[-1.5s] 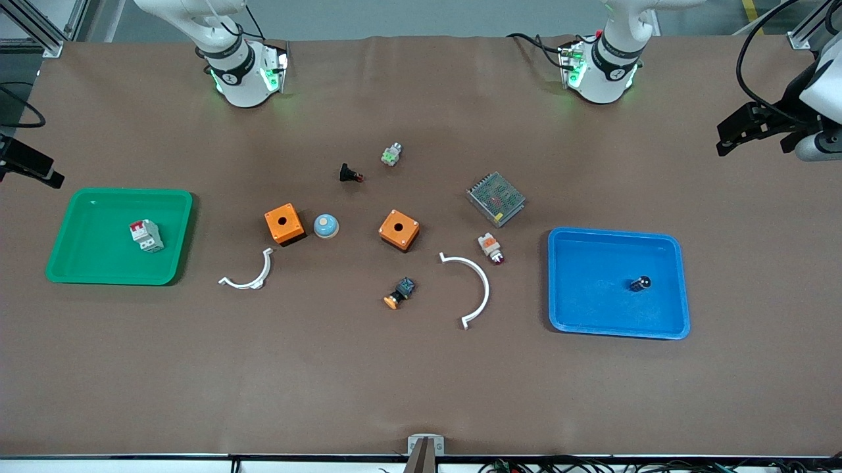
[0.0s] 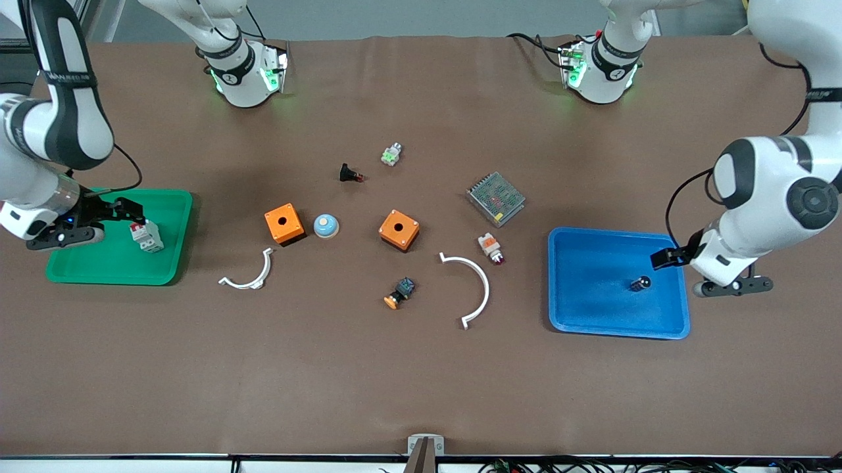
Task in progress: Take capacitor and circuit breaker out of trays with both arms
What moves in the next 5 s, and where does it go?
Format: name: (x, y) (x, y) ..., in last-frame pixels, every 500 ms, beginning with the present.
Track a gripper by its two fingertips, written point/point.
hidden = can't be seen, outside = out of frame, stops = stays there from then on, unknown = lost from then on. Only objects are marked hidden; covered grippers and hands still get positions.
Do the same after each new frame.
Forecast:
white and red circuit breaker: (146, 235) (146, 235) (146, 235) (145, 250) (201, 267) (261, 279) (275, 286) (289, 293) stops
small black capacitor: (641, 282) (641, 282) (641, 282) (622, 275) (599, 267) hidden hidden hidden (439, 202) stops
robot's left gripper: (655, 267)/(693, 263) (632, 284)/(658, 282) (631, 285)/(646, 283) (624, 282)/(637, 281) (538, 253)/(552, 253) (449, 212)/(462, 209) (430, 202)/(441, 198) (425, 220)/(453, 207) (530, 273)/(568, 253) (655, 264)/(704, 251) (706, 211)/(762, 205)
robot's right gripper: (104, 230)/(142, 222) (115, 241)/(150, 233) (137, 242)/(152, 238) (123, 252)/(139, 250) (189, 271)/(204, 273) (274, 282)/(287, 288) (277, 293)/(295, 303) (194, 283)/(232, 297) (60, 256)/(103, 263) (15, 211)/(62, 216) (3, 198)/(53, 202)

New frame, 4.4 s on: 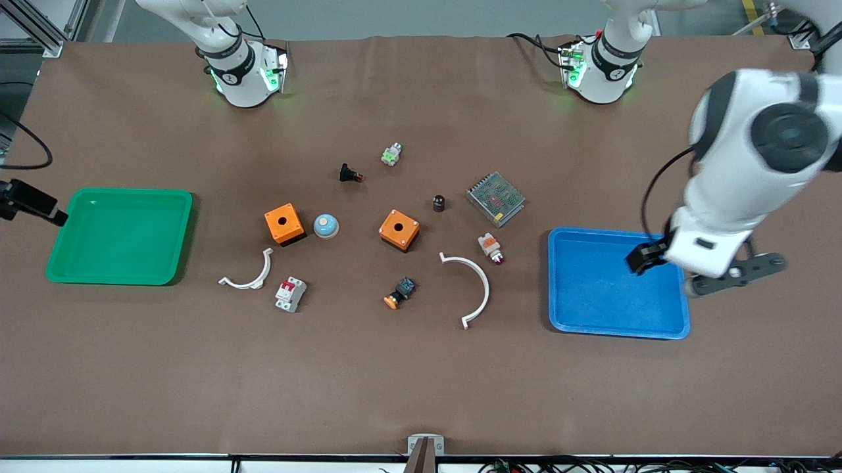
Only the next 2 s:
robot's left gripper: (639, 270)/(686, 255) (705, 220)/(760, 214) (712, 171)/(767, 168) (707, 164)/(763, 161) (706, 164)/(762, 162)
robot's right gripper: (17, 216)/(64, 222) (11, 199)/(60, 203) outside/(20, 195) outside/(35, 184) outside/(34, 184)

